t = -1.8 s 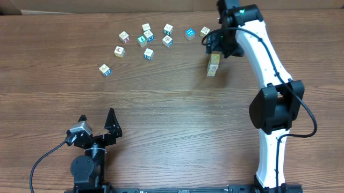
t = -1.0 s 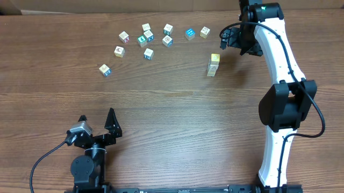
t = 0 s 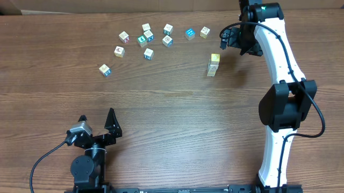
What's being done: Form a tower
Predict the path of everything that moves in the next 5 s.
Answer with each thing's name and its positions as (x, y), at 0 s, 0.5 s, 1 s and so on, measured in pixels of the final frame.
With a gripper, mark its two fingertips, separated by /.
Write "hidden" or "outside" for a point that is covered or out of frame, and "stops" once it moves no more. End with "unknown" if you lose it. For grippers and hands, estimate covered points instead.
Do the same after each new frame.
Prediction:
robot's right gripper: (224, 47)/(249, 52) (224, 47)/(249, 52) (224, 47)/(249, 52) (223, 41)/(248, 46) (235, 37)/(250, 40) (209, 44)/(230, 42) (207, 54)/(227, 52) (207, 60)/(225, 58) (206, 64)/(222, 62) (209, 63)/(219, 63) (210, 63)/(218, 63)

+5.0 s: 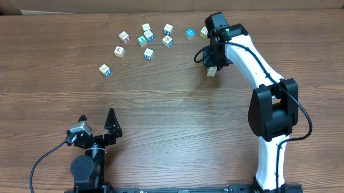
robot's right gripper: (210, 63)/(218, 63) (211, 63)/(217, 63) (205, 63)/(222, 62) (201, 48)/(225, 47) (224, 45)/(249, 47) (233, 51)/(259, 54) (233, 55)/(259, 58) (241, 55)/(267, 59) stops

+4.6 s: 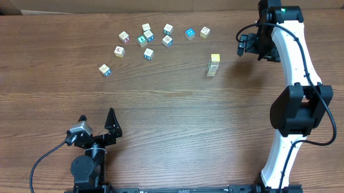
robot's right gripper: (241, 54)/(267, 59) (241, 54)/(267, 59) (241, 54)/(267, 59) (241, 54)/(266, 59) (223, 50)/(250, 51) (235, 36)/(267, 39) (240, 74)/(272, 76) (241, 107)/(271, 109) (239, 115)/(268, 117) (238, 130)/(265, 132) (236, 131)/(263, 132)

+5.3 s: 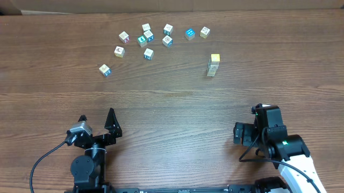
robot's right gripper: (236, 131)/(263, 133) (234, 127)/(260, 129) (239, 115)/(266, 117) (246, 104)/(273, 106) (246, 104)/(272, 104) (250, 103)/(278, 102) (247, 107)/(274, 107) stops

